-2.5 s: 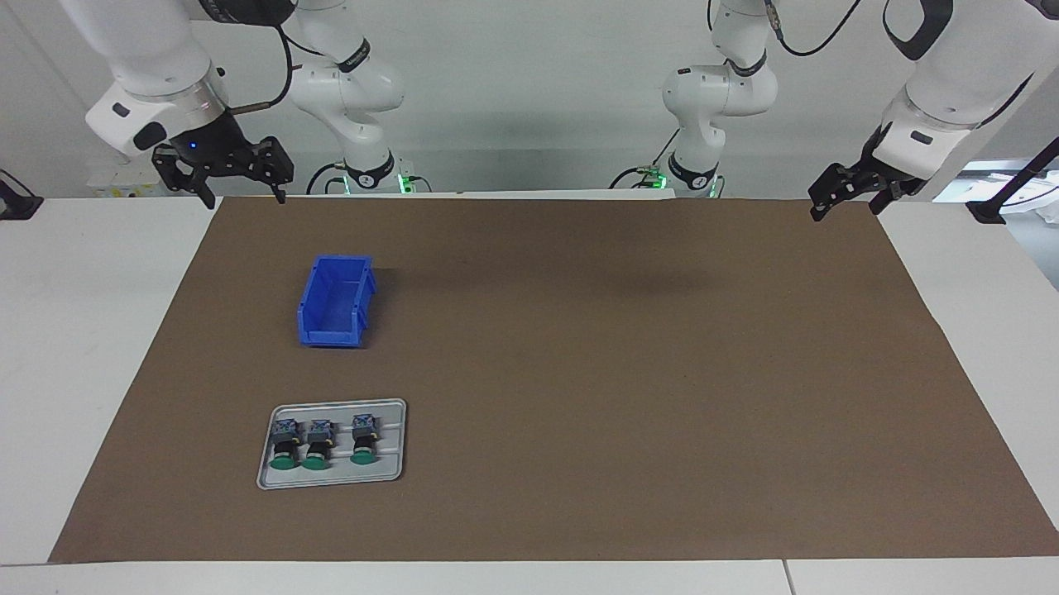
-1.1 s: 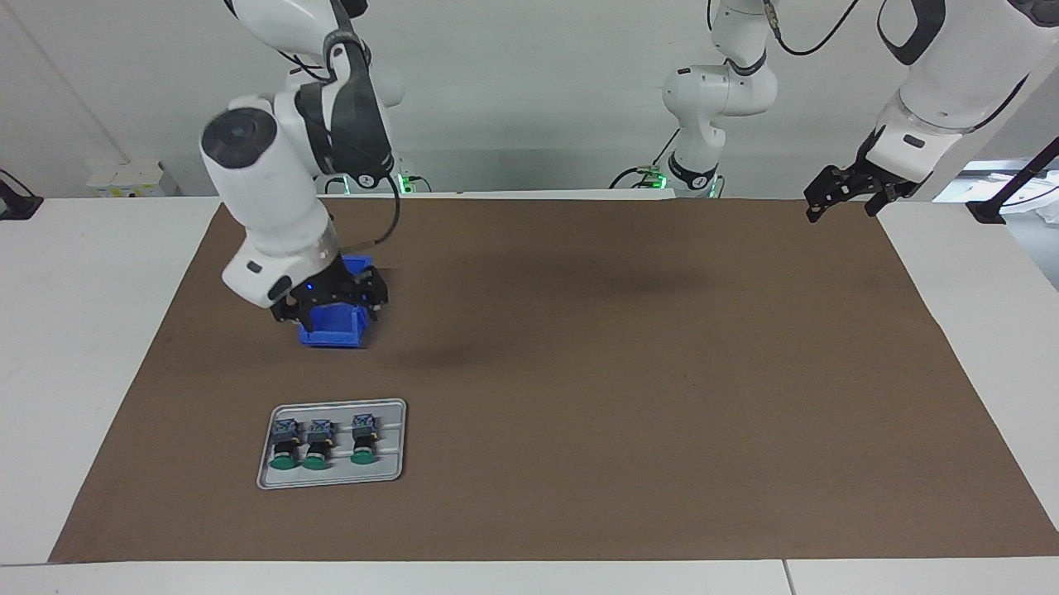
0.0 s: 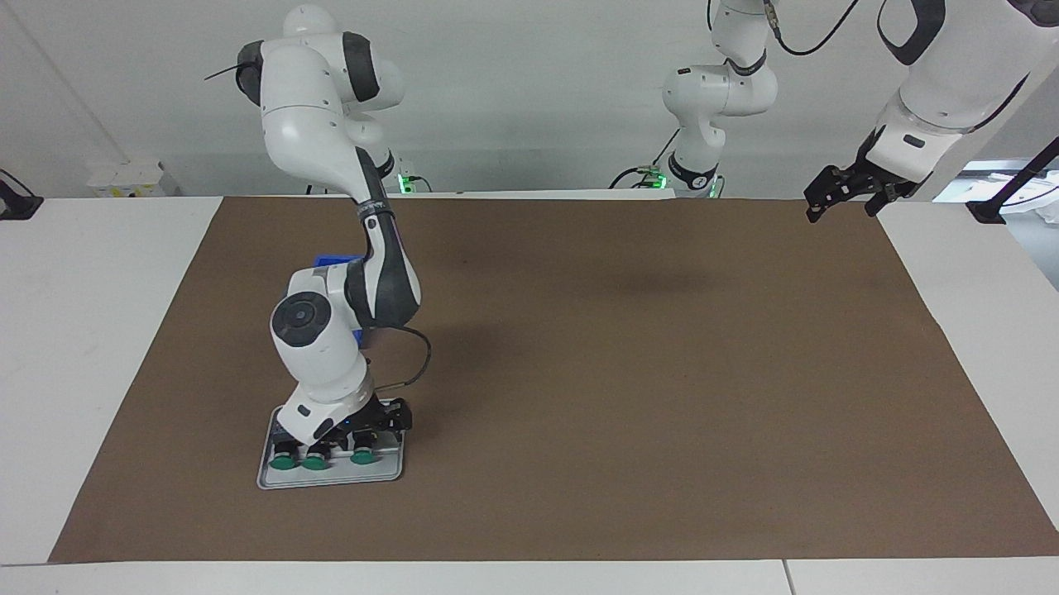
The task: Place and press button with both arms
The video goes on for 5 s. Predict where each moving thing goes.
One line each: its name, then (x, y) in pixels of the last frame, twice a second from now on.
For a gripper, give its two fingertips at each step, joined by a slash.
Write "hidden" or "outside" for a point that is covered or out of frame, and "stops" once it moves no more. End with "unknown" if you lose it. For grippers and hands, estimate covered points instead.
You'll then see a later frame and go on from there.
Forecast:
green push button: (364, 438) (364, 438) (364, 438) (364, 438) (369, 419) (457, 334) (539, 293) (569, 290) (570, 306) stops
robot's right gripper: (347, 447)/(397, 439) (347, 446)/(396, 436) (342, 446)/(390, 437) (352, 444)/(381, 438) (360, 430)/(382, 425) (444, 327)/(467, 328) (539, 291)/(559, 296) (569, 285)/(582, 297) (571, 302)/(574, 318) (569, 309)/(571, 325) (568, 300)/(573, 328)

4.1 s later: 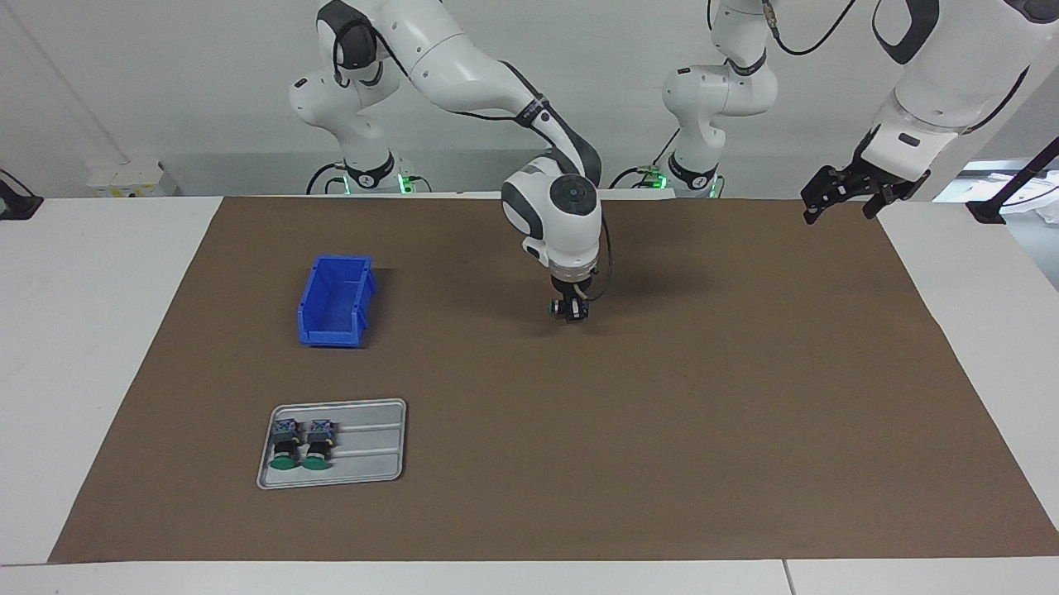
robot's left gripper: (813, 218)/(867, 212) (813, 220)/(866, 211) (814, 219)/(866, 210) (804, 224)/(848, 205) (721, 244)/(749, 210) (643, 273)/(655, 235) (591, 311)/(595, 272) (569, 327)/(569, 290) (567, 331)/(565, 295) (561, 329)/(559, 302) (560, 323)/(559, 310)
robot's right gripper: (569, 306)/(572, 322) (569, 308)/(571, 325) (568, 294)/(574, 328) (526, 275)/(540, 314) (407, 269)/(443, 299) (278, 244)/(332, 253) (226, 215)/(289, 217) stops

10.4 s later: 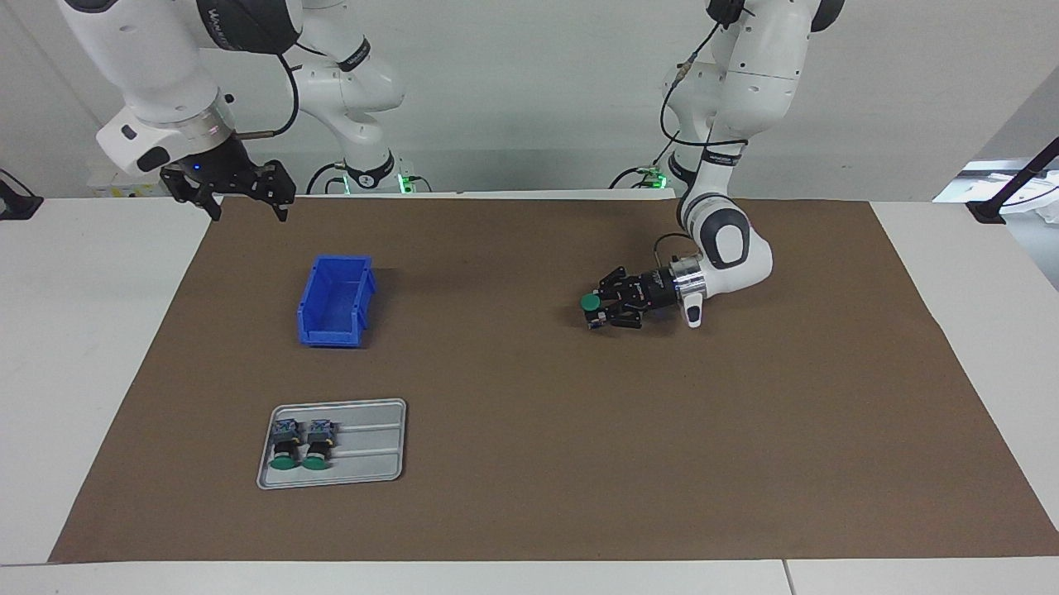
robot's left gripper: (587, 318)/(584, 306) (589, 320)/(584, 303) (594, 325)/(586, 301) (604, 325)/(592, 290) (629, 307)/(623, 273) (654, 302)/(655, 271) (667, 297)/(679, 271) (661, 291)/(690, 271) (636, 280)/(679, 272) (607, 288)/(645, 285) (603, 288)/(604, 288)

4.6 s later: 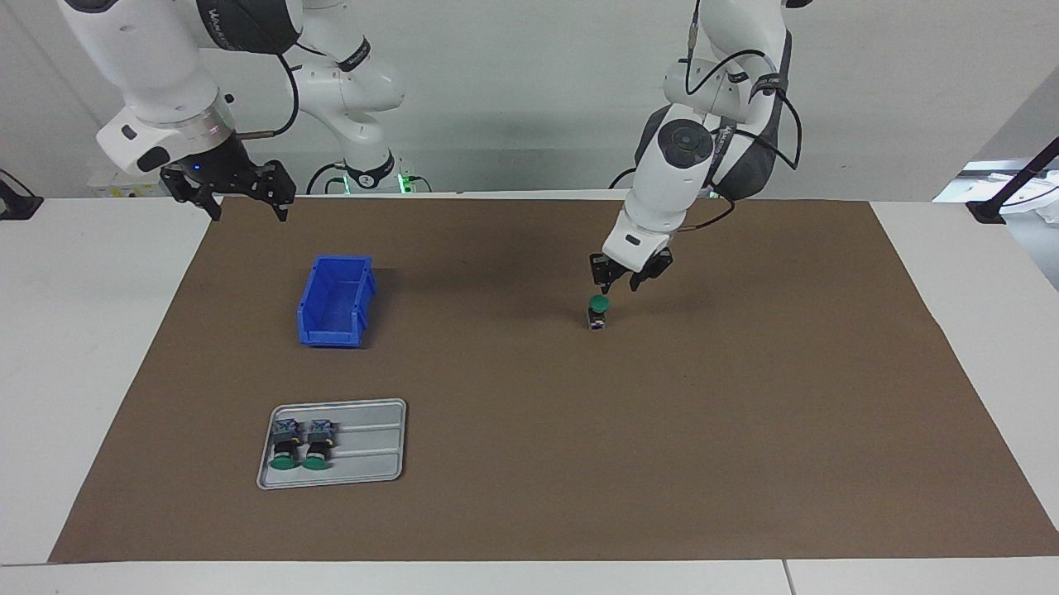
robot's left gripper: (605, 291)/(632, 288) (601, 288)/(601, 288) (600, 294)/(601, 294) (599, 301)/(599, 300) (597, 302)/(597, 302) (600, 294)/(605, 293) (634, 281)/(668, 274) (732, 255)/(779, 247) (769, 228)/(819, 222) (789, 202)/(840, 195) (817, 173)/(870, 166)

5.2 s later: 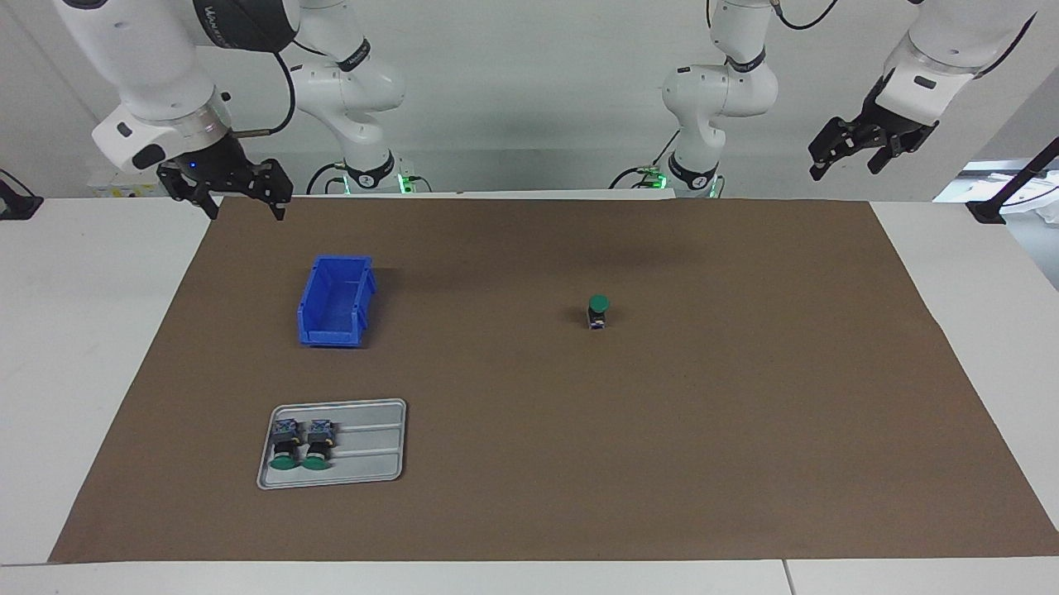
green push button: (597, 311) (597, 311) (597, 311) (597, 311) (597, 311) (597, 311) (595, 309) (486, 298) (329, 287) (321, 293) (324, 300)
robot's left gripper: (819, 175)/(873, 168) (830, 184)/(884, 176) (843, 188)/(896, 179) (843, 201)/(895, 191) (839, 199)/(893, 190) (843, 197)/(897, 188) stops
robot's right gripper: (217, 214)/(278, 216) (239, 210)/(301, 205) (425, 236)/(481, 229) (563, 286)/(612, 279) (575, 317)/(619, 310) (579, 319)/(620, 312) (587, 320)/(604, 317) (510, 312)/(530, 310) (315, 292)/(336, 290) (313, 293)/(332, 292) (323, 305)/(341, 304)

